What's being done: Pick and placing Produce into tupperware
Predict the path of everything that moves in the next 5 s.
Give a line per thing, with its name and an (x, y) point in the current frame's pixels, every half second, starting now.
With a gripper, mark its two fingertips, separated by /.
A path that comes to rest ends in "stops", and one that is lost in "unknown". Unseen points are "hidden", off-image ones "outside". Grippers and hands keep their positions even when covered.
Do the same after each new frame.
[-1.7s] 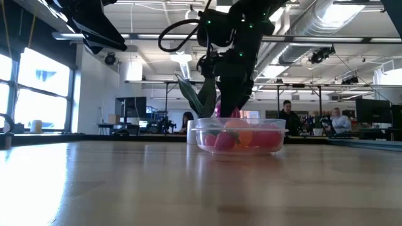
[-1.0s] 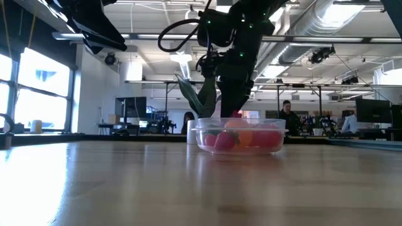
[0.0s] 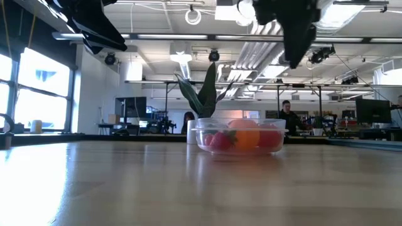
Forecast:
robot's right gripper: (290, 60)/(294, 68) (376, 70)/(384, 71) outside outside outside outside outside outside outside outside outside

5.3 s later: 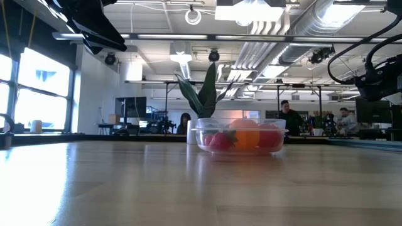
small red toy produce: hidden hidden hidden (319, 77) (240, 94) hidden hidden hidden hidden hidden hidden
robot's right gripper: outside outside outside (311, 82)/(313, 85) (234, 95)/(237, 97) (223, 119)/(226, 120) (223, 121)/(226, 122) (225, 106)/(229, 108) (324, 55)/(323, 61) outside outside

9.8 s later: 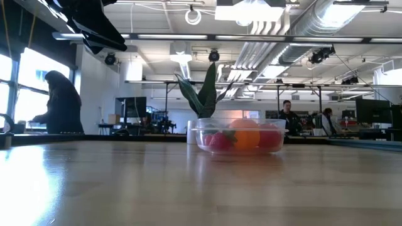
robot's right gripper: outside outside outside (239, 60)/(244, 60) (224, 118)/(228, 119) (227, 120)/(231, 121) (221, 114)/(227, 116) (258, 25)/(260, 29) (299, 8)/(299, 9) outside outside

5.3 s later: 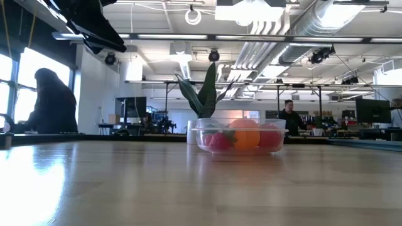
robot's left gripper: (126, 50)/(124, 45) (127, 49)/(125, 44) (135, 19)/(132, 12) outside outside outside outside (94, 25)/(87, 17) (98, 45)/(93, 40) stops
robot's right gripper: outside outside outside outside outside outside (335, 7)/(335, 7) (331, 20)/(331, 20) (329, 51)/(329, 51) stops

